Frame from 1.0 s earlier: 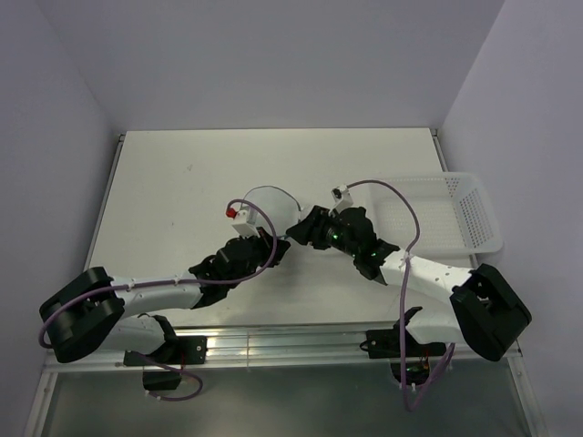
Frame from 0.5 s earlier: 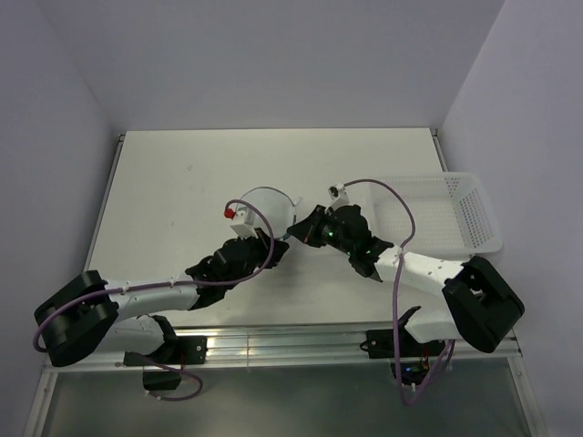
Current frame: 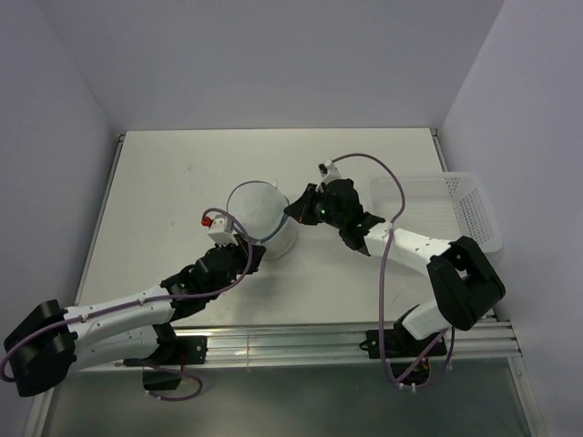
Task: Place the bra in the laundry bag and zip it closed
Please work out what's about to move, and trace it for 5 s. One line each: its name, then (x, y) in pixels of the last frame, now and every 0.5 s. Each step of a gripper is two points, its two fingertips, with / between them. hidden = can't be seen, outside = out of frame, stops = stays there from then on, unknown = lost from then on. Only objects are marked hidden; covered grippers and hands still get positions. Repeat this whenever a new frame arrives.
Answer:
round white mesh laundry bag: (262, 219) (271, 219) (270, 221) (267, 224) (256, 222) (256, 223) (255, 224) (263, 223) (254, 225) (252, 226) (258, 225)
robot's left gripper: (264, 248)/(264, 248) (284, 243)/(284, 243) (287, 244)/(287, 244) (264, 245)/(264, 245) (270, 247)/(270, 247) (286, 244)/(286, 244) (286, 245)/(286, 245) (266, 246)/(266, 246) (265, 247)/(265, 247) (283, 243)/(283, 243) (283, 243)/(283, 243)
robot's right gripper: (287, 209)/(287, 209) (289, 226)/(302, 227) (288, 233)/(289, 233) (292, 213)/(292, 213) (284, 209)/(302, 214) (284, 231)/(294, 233) (281, 230)/(281, 230) (285, 210)/(285, 210) (276, 208)/(292, 211) (277, 232)/(286, 233) (277, 228)/(277, 228)

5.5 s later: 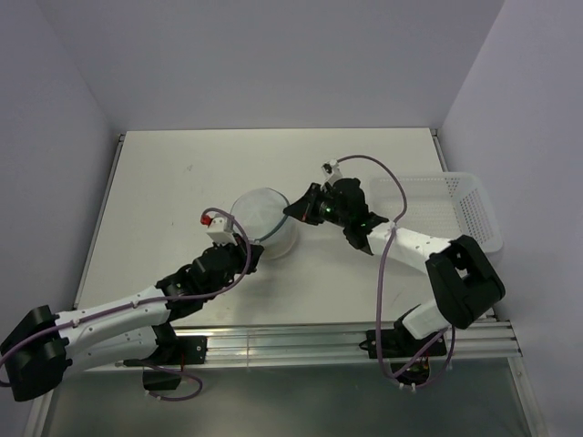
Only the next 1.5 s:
robot's left gripper: (262, 247)/(262, 247) (248, 250)/(248, 250) (226, 241)/(251, 238) (206, 213)/(236, 210)
robot's right gripper: (286, 210)/(286, 210) (280, 214)/(280, 214) (280, 210)/(287, 212) (298, 190)/(318, 190)

